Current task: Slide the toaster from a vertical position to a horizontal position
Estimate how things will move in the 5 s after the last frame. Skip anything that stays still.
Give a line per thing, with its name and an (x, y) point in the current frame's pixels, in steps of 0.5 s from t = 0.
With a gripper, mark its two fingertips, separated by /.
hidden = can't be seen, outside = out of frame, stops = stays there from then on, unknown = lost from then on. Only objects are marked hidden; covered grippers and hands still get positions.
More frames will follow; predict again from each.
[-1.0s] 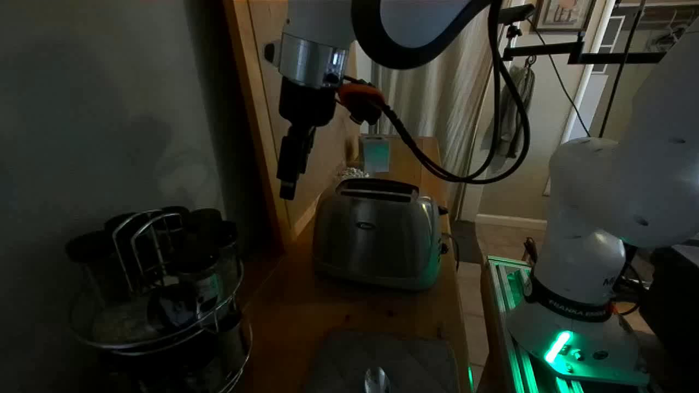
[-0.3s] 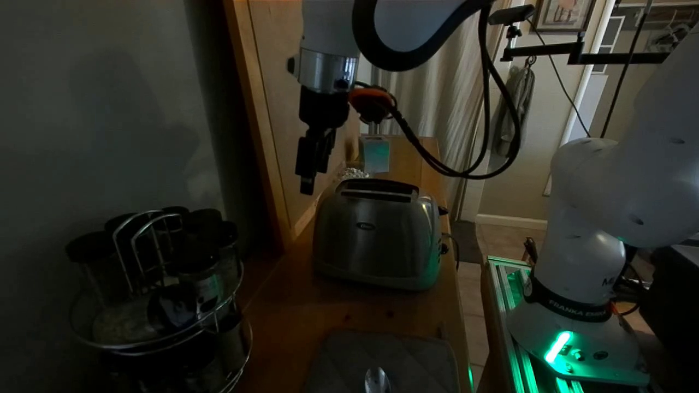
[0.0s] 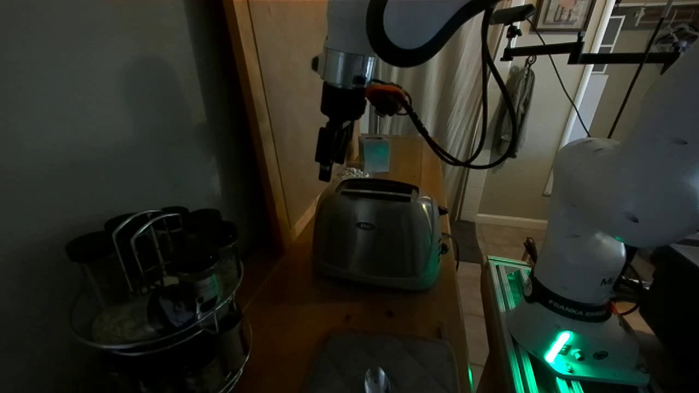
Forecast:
silver toaster: (378, 233) (378, 233) (378, 233) (379, 232) (381, 228) (375, 228) (382, 224) (387, 223) (386, 221) (385, 218) (383, 215)
gripper: (339, 162)/(325, 179) (361, 167)/(354, 183) (373, 170)/(369, 187) (380, 176)/(376, 192) (382, 183)/(378, 190) (385, 183)/(378, 188) (399, 181)/(390, 185) (406, 181)/(396, 185) (407, 181)/(396, 184) stops

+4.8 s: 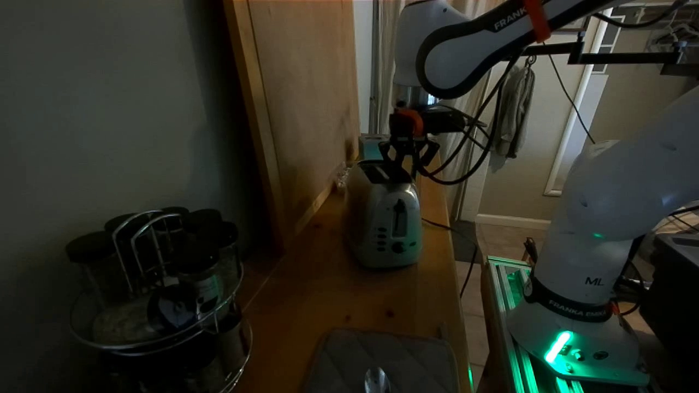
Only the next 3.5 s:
gripper: (412, 179)/(399, 180) (413, 180)/(400, 180) (414, 180)/(400, 180) (415, 182)/(401, 182) (416, 181)/(403, 180) (421, 176)/(399, 174) (427, 162)/(391, 157) (421, 142)/(385, 141)

